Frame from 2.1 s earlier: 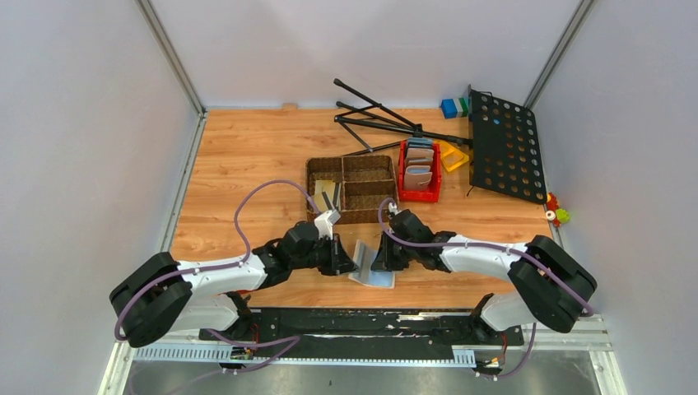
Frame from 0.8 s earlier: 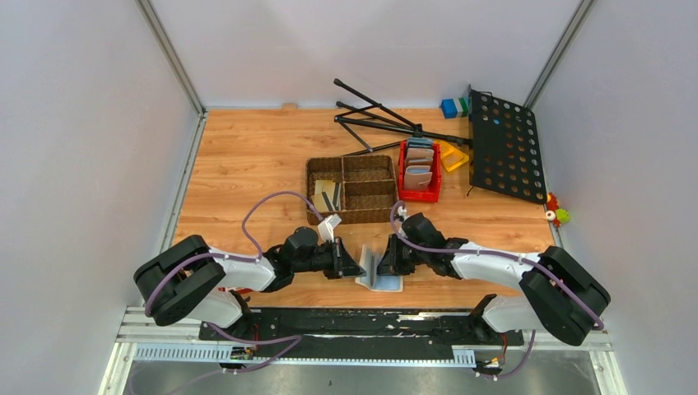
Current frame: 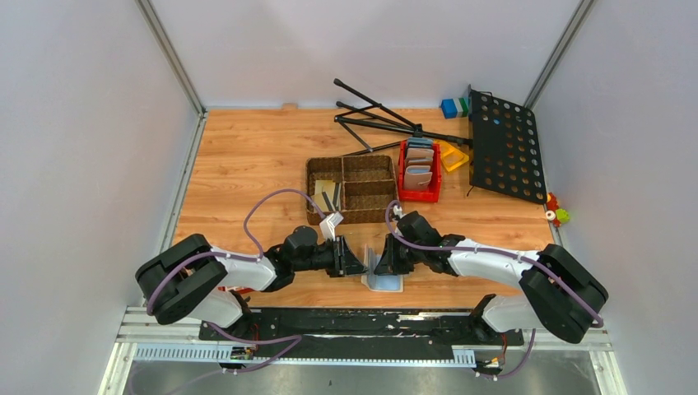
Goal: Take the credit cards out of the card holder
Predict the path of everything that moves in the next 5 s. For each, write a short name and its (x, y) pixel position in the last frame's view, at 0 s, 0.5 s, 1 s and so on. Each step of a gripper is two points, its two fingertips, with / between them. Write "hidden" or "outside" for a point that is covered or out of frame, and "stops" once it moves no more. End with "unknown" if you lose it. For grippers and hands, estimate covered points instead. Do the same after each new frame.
robot's right gripper: (375, 271)/(377, 271) (375, 271)/(377, 271) (375, 271)/(377, 271) (371, 265)/(382, 266) (380, 268)/(383, 268) (386, 272)/(387, 272) (385, 274)/(386, 274) (385, 276)/(387, 276) stops

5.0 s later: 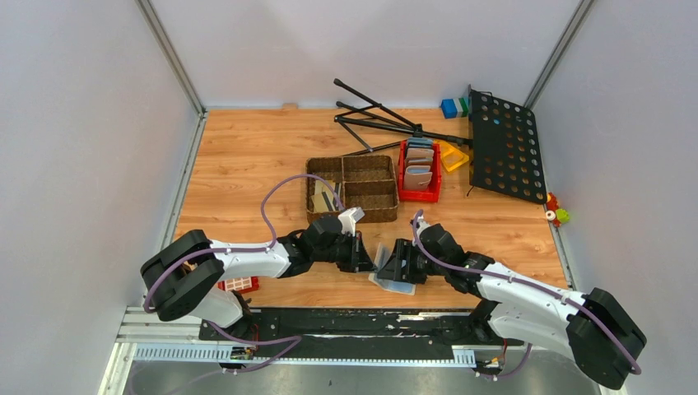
card holder wallet: (392, 271) (392, 271) (391, 271) (390, 271) (388, 269) (384, 261) (389, 258) (392, 254) (396, 252) (388, 257) (378, 264)
robot's left gripper: (377, 269)/(377, 269) (377, 269)/(377, 269) (376, 270)/(376, 270) (373, 271)/(380, 272) (379, 275)/(379, 275) (372, 264)/(372, 264) (338, 248)/(347, 249) (381, 267)/(385, 269) (388, 260)/(393, 262) (371, 258)/(377, 260) (371, 262)/(373, 262)
robot's right gripper: (379, 275)/(393, 277) (384, 274)/(395, 276) (392, 278)/(402, 280) (390, 277)/(397, 278) (394, 277)/(395, 278) (393, 268)/(393, 268) (396, 267)/(396, 267) (393, 261)/(394, 262) (392, 260)/(393, 260) (385, 263)/(387, 263) (376, 265)/(377, 265)

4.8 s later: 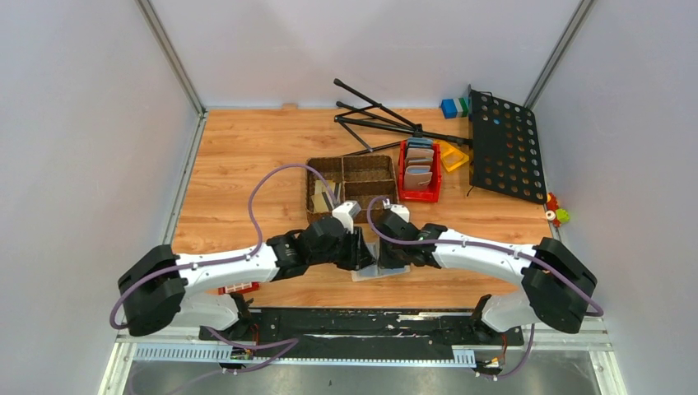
tan credit card with black stripe: hidden (383, 266) (380, 262) (377, 257) (375, 256) (375, 259) (375, 256) (361, 223) (345, 204) (333, 191) (329, 182)
robot's left gripper: (370, 259)/(375, 260) (364, 266)/(364, 266) (368, 265)/(369, 265) (369, 262)/(370, 262) (369, 259)/(369, 259) (371, 262)/(371, 262) (370, 261)/(370, 261) (353, 238)/(353, 238) (340, 200)/(340, 200) (329, 189)/(329, 189) (329, 188)/(329, 188)
robot's right gripper: (379, 264)/(381, 264) (378, 269)/(379, 269) (381, 268)/(382, 268) (376, 266)/(377, 266) (373, 264)/(374, 264) (370, 265)/(373, 265) (380, 260)/(381, 260) (388, 259)/(388, 259) (393, 264)/(394, 264) stops

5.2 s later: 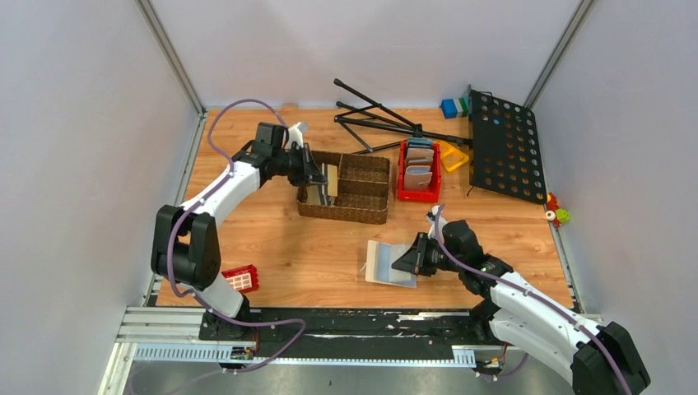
card holder wallet: (392, 264) (390, 261) (389, 262) (389, 264) (388, 266) (380, 271) (375, 271) (375, 275) (376, 278) (381, 282) (383, 282)
robot's left gripper: (326, 182)/(326, 182) (319, 176)/(319, 176) (303, 181)/(313, 180) (285, 202)/(310, 202) (309, 245)/(326, 244) (334, 267)/(350, 270) (348, 274)/(363, 276) (356, 272)/(358, 272) (358, 275)/(358, 275) (361, 277)/(361, 277) (364, 279)/(364, 279)
robot's right gripper: (393, 265)/(393, 265) (392, 262)/(393, 262) (392, 263)/(393, 263) (390, 265)/(391, 265) (388, 267)/(389, 267) (380, 271)/(381, 271) (374, 271)/(375, 271) (370, 275)/(374, 275) (365, 272)/(375, 272) (361, 277)/(368, 277) (361, 275)/(368, 275)

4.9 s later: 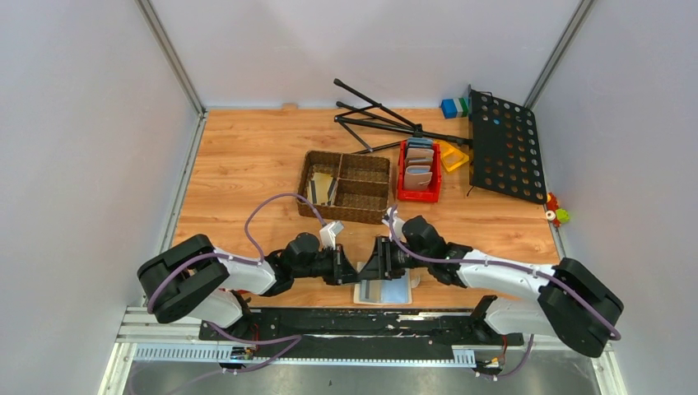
robot's right gripper: (358, 276)/(365, 276) (377, 279)/(380, 279) (374, 281)/(382, 281) (377, 282)/(384, 282) (377, 288)/(385, 288) (379, 288)/(386, 288) (383, 288)/(389, 288) (392, 287)/(396, 287) (387, 287)/(388, 287) stops

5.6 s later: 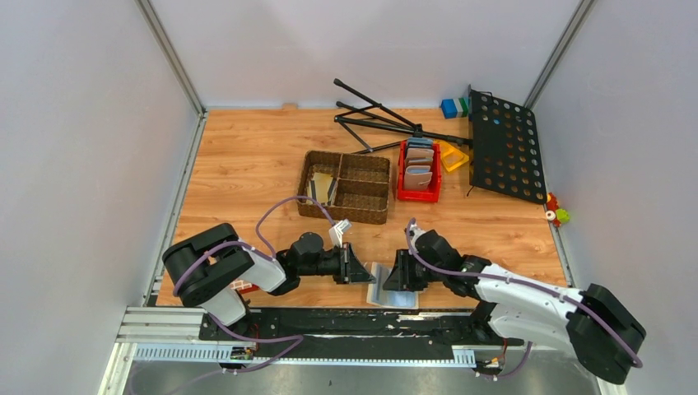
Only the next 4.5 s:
robot's right gripper: (384, 287)/(391, 287) (375, 289)/(393, 289) (375, 291)/(391, 291) (384, 290)/(394, 290) (395, 289)/(409, 288) (385, 289)/(406, 287) (379, 293)/(399, 289) stops

